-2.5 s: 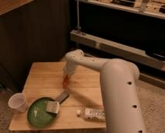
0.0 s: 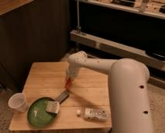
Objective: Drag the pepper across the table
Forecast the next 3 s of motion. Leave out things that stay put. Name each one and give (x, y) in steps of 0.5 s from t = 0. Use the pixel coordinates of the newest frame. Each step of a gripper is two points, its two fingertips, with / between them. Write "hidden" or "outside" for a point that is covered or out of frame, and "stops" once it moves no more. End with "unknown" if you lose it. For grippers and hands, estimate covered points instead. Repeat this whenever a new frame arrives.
red pepper: (68, 83) (71, 83) (73, 84) (76, 83) (79, 83) (81, 83) (81, 84)
robot's right gripper: (70, 82)/(65, 80) (71, 80)/(70, 80) (72, 80)/(71, 80) (77, 79)/(76, 79) (79, 80)/(78, 79) (81, 80)/(80, 79) (83, 82)/(76, 78)

